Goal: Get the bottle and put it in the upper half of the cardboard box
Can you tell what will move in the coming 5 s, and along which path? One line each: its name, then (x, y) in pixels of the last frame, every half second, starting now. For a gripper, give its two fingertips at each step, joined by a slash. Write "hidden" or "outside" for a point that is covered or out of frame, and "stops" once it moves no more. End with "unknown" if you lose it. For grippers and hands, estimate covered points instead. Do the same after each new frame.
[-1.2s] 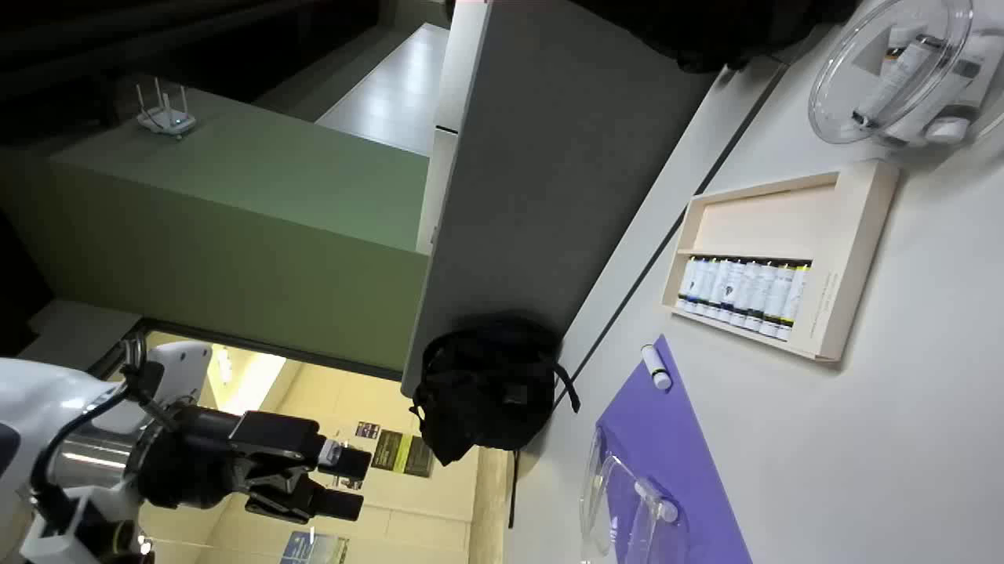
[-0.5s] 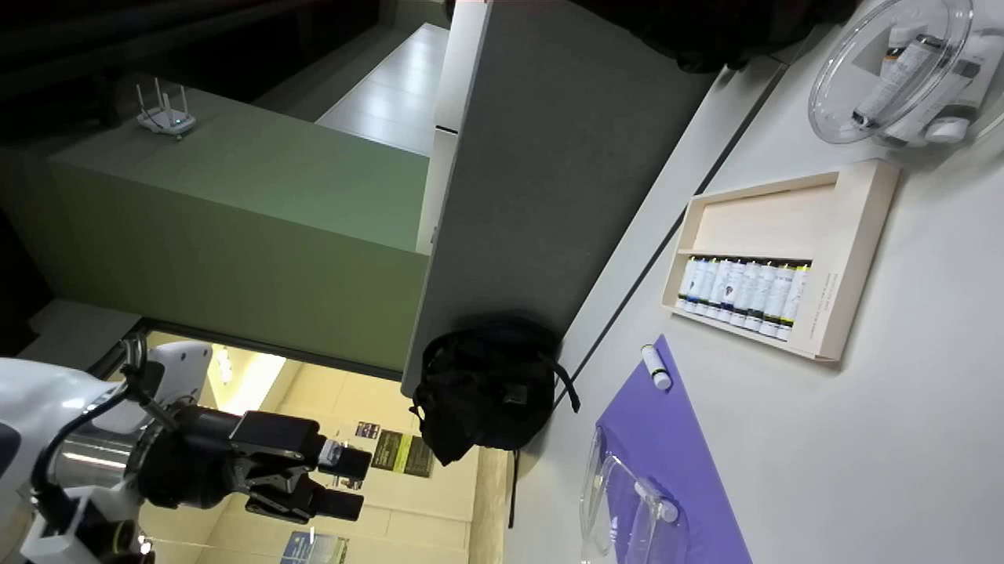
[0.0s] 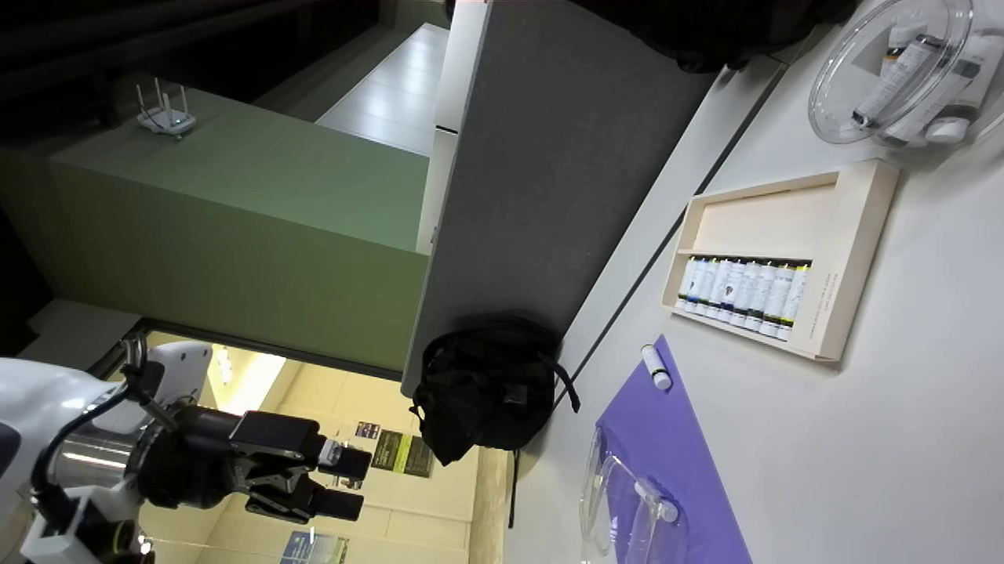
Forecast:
gripper: (369, 470)/(361, 509) (445, 440)/(425, 488) (560, 366)/(536, 413) (590, 330)/(567, 376) (587, 329)/(565, 375) (591, 297)/(571, 344) (622, 301)/(600, 348) (654, 328)/(627, 372) (658, 344)/(642, 366) (645, 340)/(644, 341) (646, 325)/(629, 342)

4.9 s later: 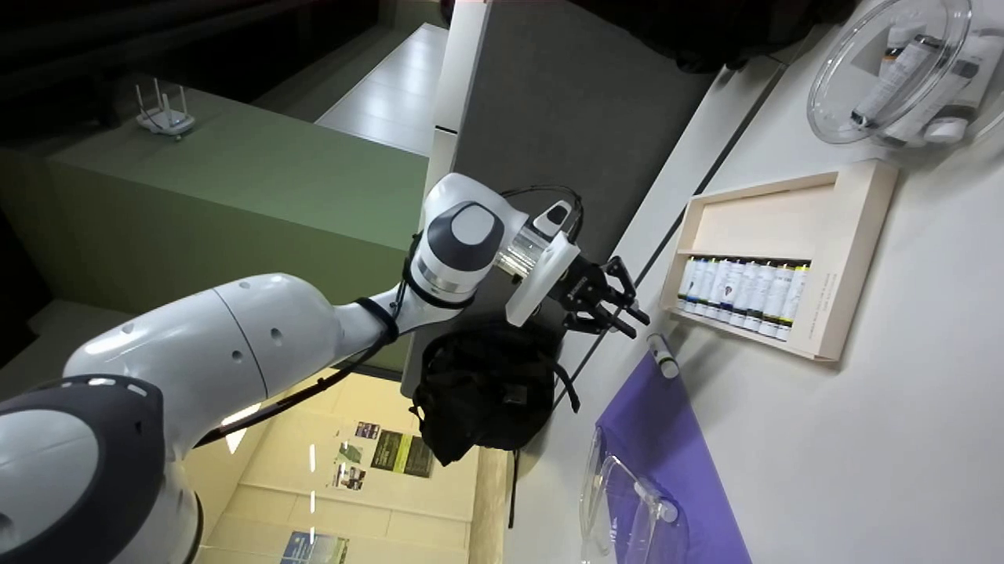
white paint tube: (662, 356) (662, 356) (662, 356) (649, 337) (621, 299) (656, 258) (682, 235) (694, 222) (709, 216) (726, 212) (724, 219)
gripper: (646, 324)/(635, 335) (653, 336)/(623, 367) (674, 346)/(644, 377) (662, 345)/(651, 357) (621, 304)/(610, 314) (657, 238)/(643, 247) (685, 232)/(669, 239) (699, 217)/(681, 221) (726, 186)/(706, 188) (742, 196)/(722, 197) (739, 203)/(719, 203)

